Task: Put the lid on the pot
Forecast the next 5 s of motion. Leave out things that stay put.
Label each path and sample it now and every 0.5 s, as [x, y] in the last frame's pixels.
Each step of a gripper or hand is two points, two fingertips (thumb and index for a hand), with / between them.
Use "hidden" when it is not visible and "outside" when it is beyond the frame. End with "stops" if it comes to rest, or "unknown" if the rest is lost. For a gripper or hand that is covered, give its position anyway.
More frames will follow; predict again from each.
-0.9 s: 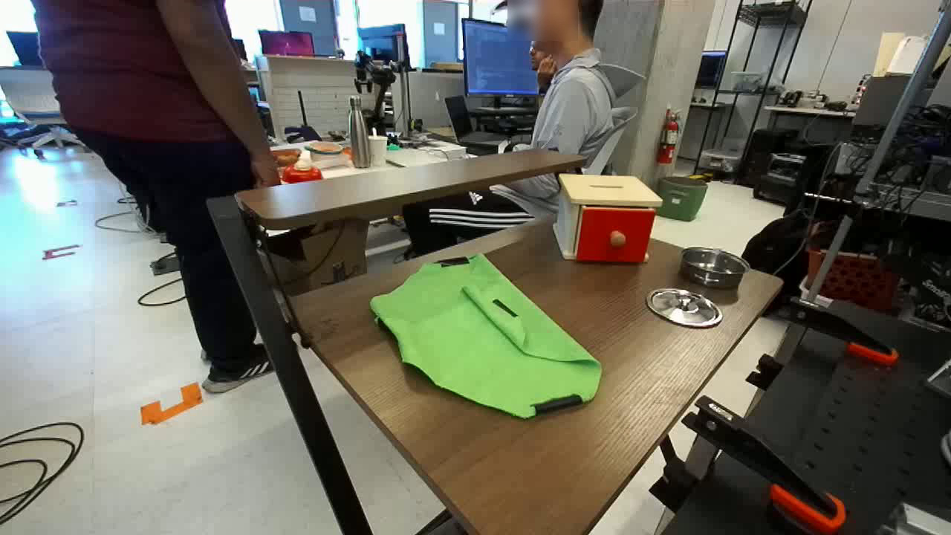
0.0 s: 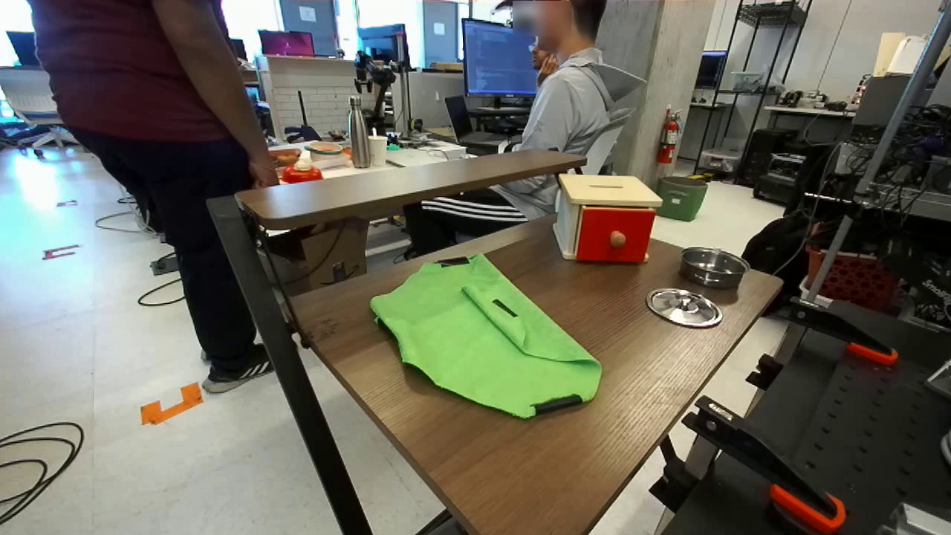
round silver pot lid: [684, 308] [684, 308] [684, 308] [684, 308] [684, 308] [684, 308] [684, 308] [684, 308] [682, 305] [678, 302] [681, 275]
human hand on the left: [276, 181]/[267, 193] [275, 182]/[265, 193] [274, 183]/[264, 193] [272, 183]/[262, 193] [272, 183]/[262, 193] [272, 177]/[259, 190] [230, 164]/[219, 177] [214, 161]/[204, 174] [250, 163]/[239, 175] [233, 169]/[222, 181] [201, 155]/[190, 165]
gripper: outside outside [869, 71]/[833, 72] [799, 170]/[767, 173] [743, 232]/[703, 239] [720, 267]/[676, 277] [717, 284]/[672, 297] [708, 293]/[672, 305] [690, 300]/[679, 304] [685, 298]/[676, 302] [685, 272]/[676, 275]

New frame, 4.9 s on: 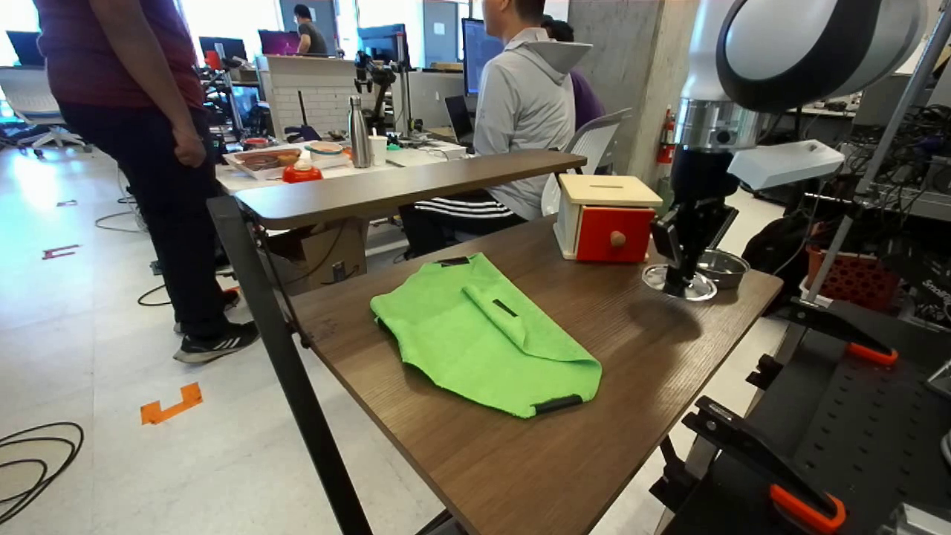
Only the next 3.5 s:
round silver pot lid: [679, 282] [694, 230] [718, 211] [721, 226] [723, 238] [720, 247] [718, 255] [716, 260]
human hand on the left: [202, 156]/[192, 166] [191, 147]/[182, 159] [184, 146]/[177, 158] stops
gripper: [684, 278]/[675, 282] [701, 225]/[691, 227] [725, 208]/[714, 210] [730, 218]/[720, 220] [731, 241]/[721, 243] [728, 252]/[718, 255] [724, 256]/[714, 259] [728, 255]/[710, 259]

